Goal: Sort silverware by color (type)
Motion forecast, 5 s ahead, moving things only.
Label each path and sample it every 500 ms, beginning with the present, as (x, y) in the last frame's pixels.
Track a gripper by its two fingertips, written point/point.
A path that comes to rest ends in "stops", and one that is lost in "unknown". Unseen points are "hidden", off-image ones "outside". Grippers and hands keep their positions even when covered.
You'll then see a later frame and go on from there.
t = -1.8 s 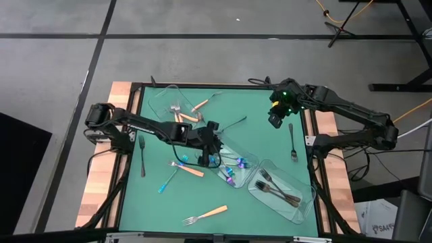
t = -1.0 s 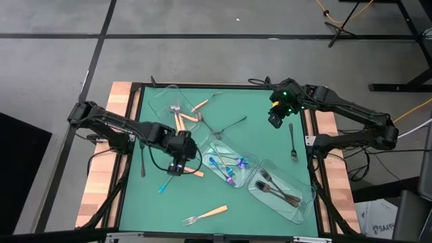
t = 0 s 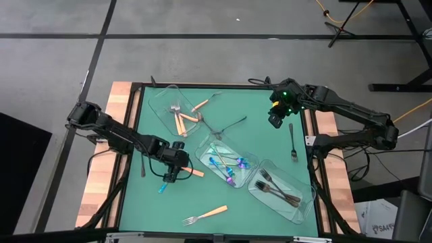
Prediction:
wooden-handled fork: (186, 169) (186, 169) (186, 168) (188, 170) (190, 174) (193, 158) (189, 132) (178, 109) (171, 105) (171, 110) (172, 113)
robot's left gripper: (185, 165)/(184, 170) (185, 165)/(184, 170) (185, 164)/(184, 167) (185, 166)/(185, 167) (188, 175)/(188, 175) (194, 156)/(193, 157) (190, 130)/(190, 131) (180, 107)/(179, 108) (172, 106)/(172, 107) (175, 111)/(174, 111) (177, 112)/(176, 113)

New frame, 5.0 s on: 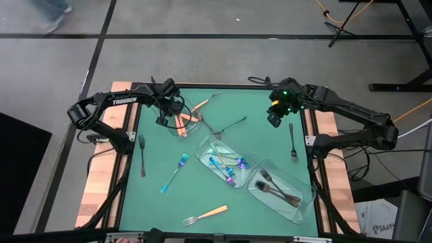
robot's left gripper: (177, 112)/(176, 113) (176, 113)/(176, 114) (177, 112)/(176, 115) (177, 110)/(176, 113) (181, 101)/(181, 104) (180, 113)/(182, 116) (180, 143)/(182, 145) (174, 162)/(177, 164) (174, 166)/(177, 168) stops

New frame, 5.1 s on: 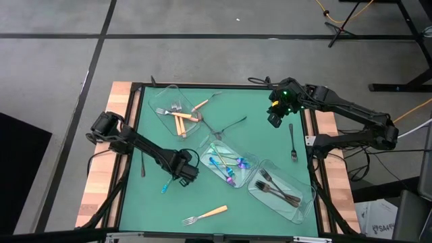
iridescent fork: (174, 173) (173, 172) (170, 166) (199, 143) (215, 140) (220, 147) (222, 152) (222, 153) stops
robot's left gripper: (176, 168)/(178, 170) (172, 167)/(172, 167) (177, 161)/(177, 161) (210, 142)/(210, 142) (228, 142)/(227, 142) (230, 151)/(230, 151) (230, 155)/(230, 156) (230, 156)/(230, 156) (231, 155)/(230, 156) (232, 155)/(230, 157) (232, 147)/(230, 150)
robot's right gripper: (268, 112)/(269, 110) (268, 112)/(269, 110) (268, 112)/(270, 110) (268, 112)/(270, 110) (268, 112)/(270, 110) (268, 112)/(270, 110) (268, 112)/(270, 110) (268, 112)/(270, 110) (268, 112)/(270, 110) (268, 112)/(270, 110) (276, 118)/(276, 116)

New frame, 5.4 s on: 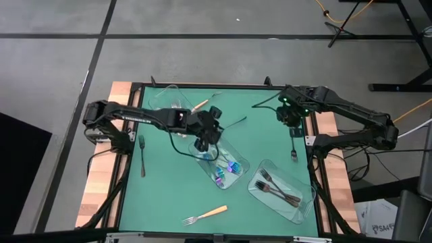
black fork: (292, 142) (292, 142) (292, 142) (292, 142) (292, 142) (292, 142) (292, 142) (287, 140) (281, 135) (278, 135) (277, 136)
robot's left gripper: (223, 129)/(221, 133) (217, 122)/(215, 126) (217, 125)/(215, 129) (217, 125)/(215, 129) (217, 125)/(215, 128) (217, 125)/(215, 128) (217, 125)/(215, 128) (217, 125)/(215, 128) (217, 125)/(215, 128) (217, 125)/(215, 128) (212, 121)/(211, 125)
robot's right gripper: (284, 124)/(284, 121) (292, 125)/(291, 123) (296, 131)/(294, 129) (295, 134)/(293, 133) (294, 139)/(292, 137) (295, 141)/(292, 140) (294, 142)/(291, 141) (291, 141)/(288, 140) (279, 135)/(277, 134) (275, 138)/(273, 136) (273, 137)/(272, 137)

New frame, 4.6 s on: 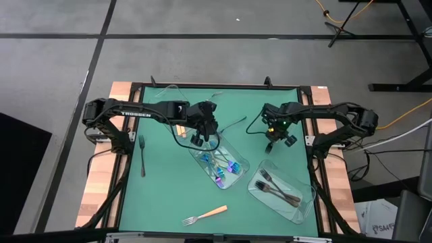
black fork: (278, 135) (277, 136) (267, 131) (261, 128) (256, 122) (253, 113) (249, 117) (251, 143) (263, 167) (277, 182) (275, 184)
robot's left gripper: (217, 125)/(215, 128) (211, 119)/(209, 123) (201, 100)/(201, 104) (195, 84)/(196, 87) stops
robot's right gripper: (275, 138)/(273, 136) (273, 137)/(272, 137) (264, 132)/(264, 132) (255, 127)/(255, 126) (252, 122)/(252, 122) (250, 112)/(250, 112) (247, 116)/(247, 116) (250, 143)/(250, 143) (263, 168)/(263, 168) (279, 182)/(279, 182) (277, 186)/(277, 186)

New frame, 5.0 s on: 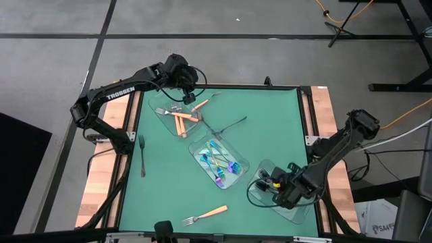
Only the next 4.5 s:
robot's left gripper: (197, 82)/(198, 86) (197, 82)/(199, 86) (198, 81)/(199, 85) (206, 73)/(208, 77) (212, 68)/(214, 72) (223, 63)/(224, 66) (214, 81)/(216, 84) (212, 89)/(213, 91) (206, 99)/(207, 102) (205, 102)/(206, 105)
robot's right gripper: (277, 186)/(277, 186) (280, 188)/(280, 188) (280, 189)/(281, 187) (280, 189)/(281, 187) (275, 177)/(275, 175) (267, 159)/(267, 156) (265, 149)/(265, 147) stops

